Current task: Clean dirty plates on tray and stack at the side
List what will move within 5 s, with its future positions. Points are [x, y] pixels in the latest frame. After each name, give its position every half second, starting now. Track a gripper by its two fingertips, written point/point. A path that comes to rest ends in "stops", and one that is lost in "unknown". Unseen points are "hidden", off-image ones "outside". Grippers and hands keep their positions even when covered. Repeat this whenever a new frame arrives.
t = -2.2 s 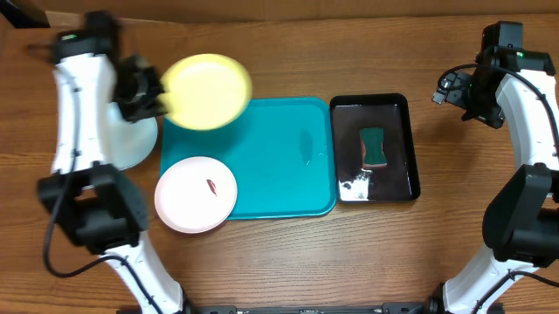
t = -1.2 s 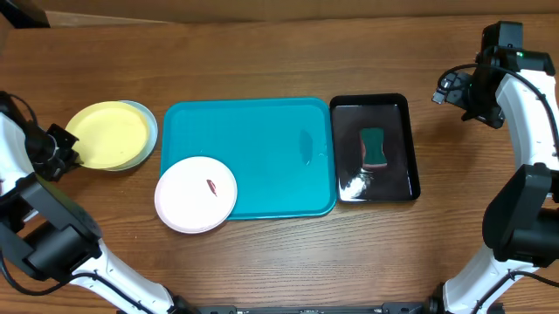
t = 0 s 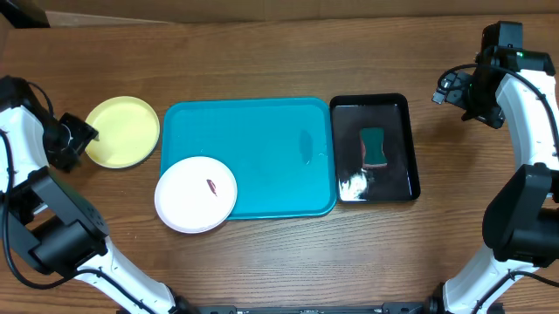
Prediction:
pinkish white plate: [196, 194] [196, 194] [196, 194] [197, 195] [199, 195] [217, 172] [235, 157] [247, 151] [256, 154] stops
robot's left gripper: [79, 162]/[95, 141] [114, 183]/[131, 163] [137, 215]/[155, 198] [157, 230]/[166, 221] [164, 225]/[165, 224] [182, 194]/[182, 194] [213, 170]/[213, 170] [213, 167]/[213, 167] [219, 172]/[223, 169] [215, 169]/[227, 163] [216, 170]/[226, 166]

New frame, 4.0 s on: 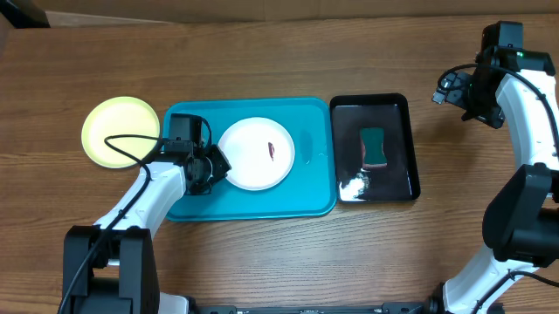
robot's right gripper: [440, 100]/[481, 118] [440, 100]/[481, 118] [440, 99]/[481, 117] [417, 94]/[446, 112] [393, 116]/[419, 123] [366, 148]/[392, 146] [363, 147]/[387, 147] [362, 150]/[386, 149] [365, 146]/[382, 145] [369, 148]/[379, 148] [380, 137]/[380, 137]

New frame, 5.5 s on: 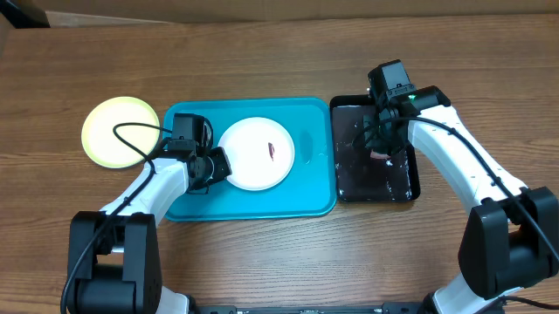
green and pink sponge: [378, 140] [379, 143] [383, 146] [384, 147] [385, 148] [386, 149] [376, 137] [340, 115] [275, 138] [270, 144] [265, 150]
robot's right gripper: [382, 137]/[383, 137] [381, 141]/[382, 141] [383, 144]/[384, 144] [384, 146]/[384, 146] [384, 146]/[384, 146] [390, 148]/[391, 148] [389, 148]/[389, 148] [329, 106]/[329, 106] [278, 135]/[279, 134] [284, 139]/[284, 139] [289, 147]/[289, 147]

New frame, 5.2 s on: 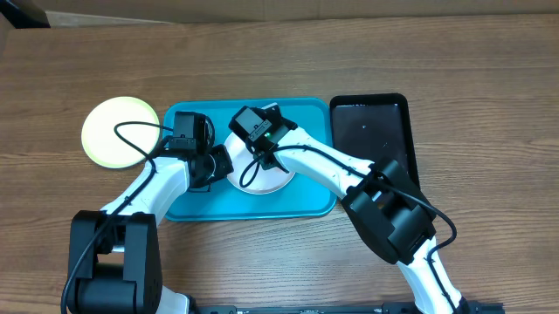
pinkish white plate: [261, 158] [261, 158] [260, 158] [261, 158] [262, 158] [262, 158] [262, 158] [261, 155] [260, 146] [258, 138] [269, 125]
green and pink sponge: [263, 153] [261, 158] [259, 163] [279, 142] [337, 130] [375, 134] [382, 138] stops
robot's left gripper: [223, 168]/[223, 168] [223, 168]/[223, 168] [222, 168]/[222, 168] [223, 168]/[224, 168] [223, 168]/[224, 168] [224, 168]/[224, 168] [224, 168]/[224, 168] [220, 170]/[227, 167] [220, 170]/[226, 168] [222, 171]/[222, 171] [219, 128]/[219, 128]
robot's right gripper: [287, 147]/[288, 147] [279, 152]/[280, 152] [265, 159]/[265, 159] [264, 145]/[264, 145] [342, 122]/[342, 122] [378, 134]/[379, 134] [380, 137]/[390, 136] [376, 119]/[404, 118] [418, 105]/[457, 119] [427, 105]/[465, 121] [427, 105]/[465, 121]

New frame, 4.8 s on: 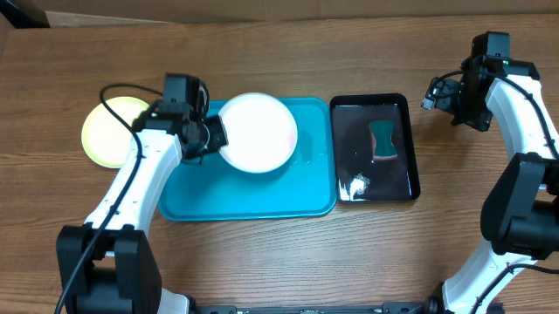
pinkish white plate: [257, 133] [288, 114] [337, 104] [354, 95] [371, 86] [374, 85] [374, 87] [374, 89] [360, 98] [242, 99] [118, 101]
robot's left gripper: [217, 140]/[217, 140] [248, 115]/[248, 115] [292, 99]/[292, 99] [321, 98]/[321, 98] [339, 84]/[339, 84] [352, 81]/[353, 82] [350, 88]/[350, 88] [344, 93]/[344, 93] [328, 97]/[328, 97] [218, 94]/[218, 94] [79, 138]/[79, 138]

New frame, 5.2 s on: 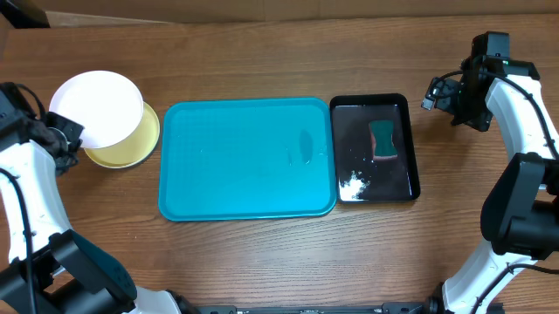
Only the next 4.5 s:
pinkish white plate: [96, 109] [105, 121] [111, 128] [115, 130] stops
robot's left gripper: [72, 142]/[72, 142] [83, 157]/[83, 156] [89, 163]/[92, 157] [106, 155]/[126, 126] [175, 154]/[206, 133] [179, 154]/[212, 135] stops
robot's right gripper: [427, 105]/[465, 121] [427, 105]/[465, 121] [427, 105]/[465, 121] [427, 105]/[465, 121] [426, 99]/[463, 115] [412, 109]/[412, 109] [367, 117]/[367, 117] [354, 124]/[354, 124] [344, 129]/[344, 129] [334, 131]/[334, 131]

